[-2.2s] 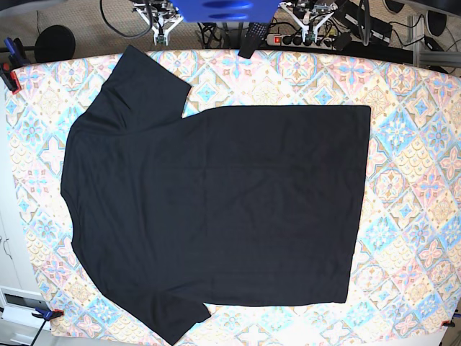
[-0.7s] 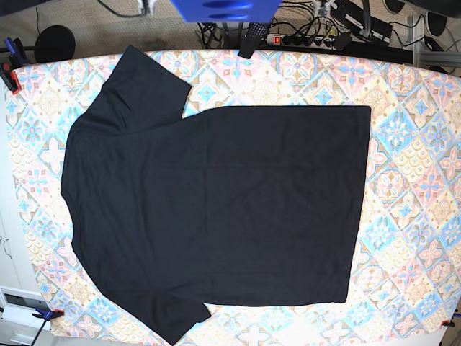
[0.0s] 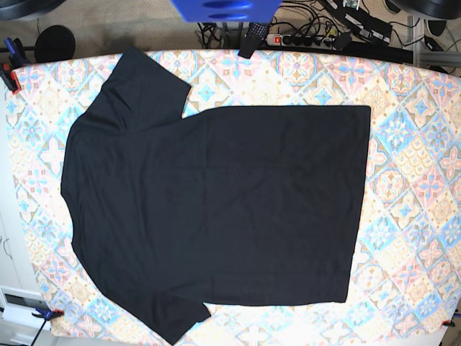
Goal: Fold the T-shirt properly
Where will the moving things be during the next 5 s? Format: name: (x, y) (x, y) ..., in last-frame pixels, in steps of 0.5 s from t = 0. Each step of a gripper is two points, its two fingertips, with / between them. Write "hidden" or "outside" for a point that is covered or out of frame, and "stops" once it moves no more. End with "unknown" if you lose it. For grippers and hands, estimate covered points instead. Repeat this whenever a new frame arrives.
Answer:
black T-shirt: (209, 199) (209, 199) (209, 199) (209, 199) (209, 199) (209, 198) (210, 195) (212, 194) (213, 193) (211, 188) (206, 170)
robot's left gripper: outside (336, 17)/(334, 17) (347, 73)/(341, 74) (360, 94)/(354, 102) (351, 110)/(346, 120) (336, 116)/(336, 117) (336, 106)/(336, 106) (338, 106)/(338, 106) (342, 106)/(342, 107) (342, 106)/(342, 106) (341, 83)/(341, 83)
robot's right gripper: outside (64, 11)/(64, 11) (73, 38)/(72, 38) (79, 46)/(78, 46) (79, 47)/(78, 47) (92, 53)/(86, 51) (109, 76)/(94, 70) (118, 72)/(102, 66) (134, 72)/(118, 67) (146, 68)/(144, 67) (118, 36)/(118, 36)

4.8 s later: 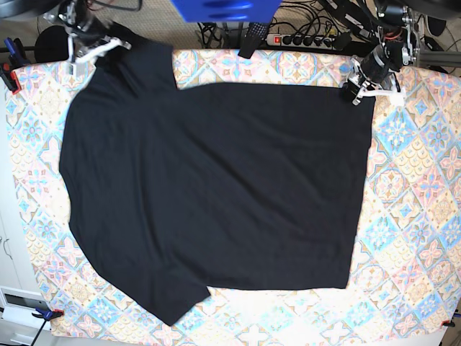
black T-shirt: (209, 180) (204, 158) (207, 152) (207, 173) (207, 190) stops
robot's left gripper: (341, 94)/(341, 94) (340, 66)/(340, 67) (340, 57)/(340, 57) (351, 124)/(351, 125) (340, 154)/(340, 154) (339, 167)/(339, 168) (352, 139)/(346, 148) (341, 118)/(336, 127) (341, 115)/(336, 125) (336, 136)/(334, 139) (328, 122)/(328, 123)
robot's right gripper: (120, 48)/(120, 48) (121, 18)/(120, 18) (108, 24)/(107, 24) (100, 75)/(99, 75) (100, 141)/(100, 141) (127, 170)/(125, 170) (110, 146)/(101, 147) (101, 124)/(91, 125) (102, 119)/(92, 120) (104, 113)/(95, 113) (104, 95)/(90, 94)

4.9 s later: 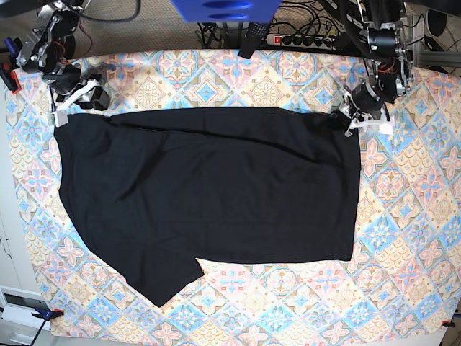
black T-shirt: (206, 190) (209, 188) (211, 187) (211, 183) (212, 177) (210, 157) (220, 147) (223, 145) stops
robot's left gripper: (329, 125)/(328, 126) (334, 116)/(334, 117) (343, 117)/(343, 118) (346, 112)/(345, 113) (345, 106)/(345, 107) (355, 82)/(354, 83) (359, 71)/(358, 72) (363, 69)/(362, 70) stops
robot's right gripper: (107, 98)/(95, 97) (111, 116)/(96, 112) (113, 134)/(100, 127) (84, 130)/(73, 121) (81, 114)/(81, 113) (59, 76)/(59, 75) (68, 64)/(68, 64) (67, 71)/(61, 69) (87, 97)/(80, 96) (92, 89)/(84, 89) (94, 77)/(87, 76)

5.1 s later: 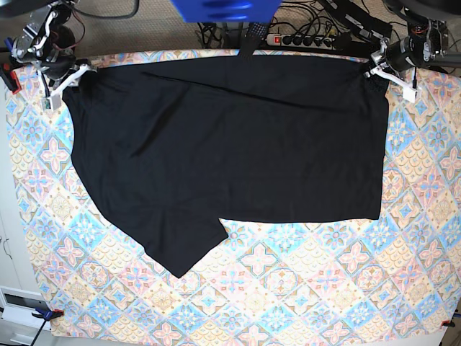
black T-shirt: (223, 145) (223, 144) (224, 143) (238, 133) (240, 132) (240, 132) (240, 132) (240, 132) (240, 132) (236, 133) (234, 133)
robot's left gripper: (365, 67)/(364, 68) (370, 67)/(368, 67) (372, 67)/(371, 68) (381, 49)/(368, 52) (399, 80)/(385, 84) (409, 129)/(398, 137) (414, 164)/(405, 175) (406, 176)/(397, 187) (389, 183)/(379, 194) (366, 193)/(365, 194) (371, 205)/(370, 206)
robot's right gripper: (94, 74)/(87, 73) (88, 57)/(82, 57) (81, 53)/(75, 53) (82, 49)/(75, 49) (79, 52)/(73, 53) (70, 104)/(63, 105) (87, 145)/(80, 147) (89, 143)/(82, 144) (89, 143)/(82, 145) (91, 156)/(84, 157) (116, 176)/(110, 179)

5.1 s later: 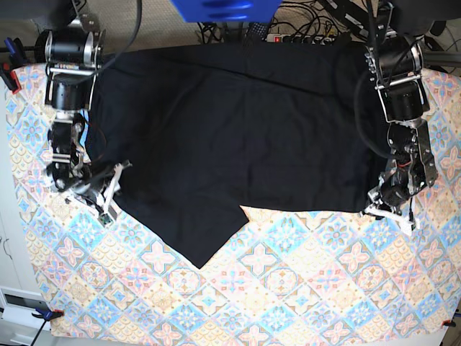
black T-shirt: (234, 133) (234, 133) (234, 133) (234, 133) (231, 127) (228, 122) stops
robot's left gripper: (371, 207)/(369, 207) (373, 196)/(371, 197) (372, 193)/(371, 194) (372, 188)/(371, 188) (372, 188)/(371, 188) (379, 183)/(378, 183) (380, 159)/(379, 159) (375, 159)/(374, 160) stops
robot's right gripper: (119, 180)/(112, 183) (125, 183)/(112, 189) (126, 192)/(113, 196) (125, 188)/(112, 191) (118, 189)/(117, 190) (93, 180)/(92, 180) (64, 151)/(63, 151) (97, 170)/(86, 175) (115, 174)/(105, 179) (122, 174)/(107, 181) (113, 178)/(111, 179)

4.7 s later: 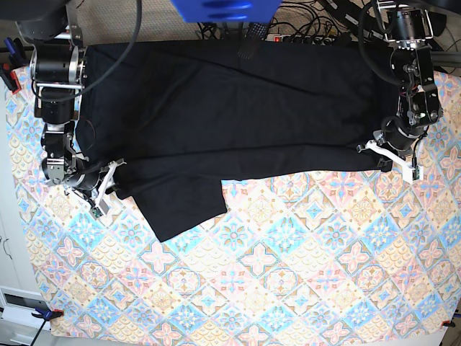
black T-shirt: (227, 117) (226, 120) (224, 110) (222, 101) (220, 93) (220, 90) stops
robot's left gripper: (376, 159)/(375, 160) (378, 163)/(377, 163) (376, 155)/(375, 155) (383, 140)/(382, 140) (381, 119)/(380, 119) (377, 104)/(364, 104) (392, 113)/(380, 119) (395, 121)/(386, 129) stops
robot's right gripper: (118, 176)/(110, 179) (97, 179)/(95, 179) (78, 163)/(76, 164) (68, 132)/(66, 133) (70, 102)/(68, 104) (79, 95)/(71, 101) (54, 111)/(42, 117) (101, 156)/(89, 164) (127, 144)/(108, 156) (139, 143)/(124, 153) (146, 144)/(145, 145)

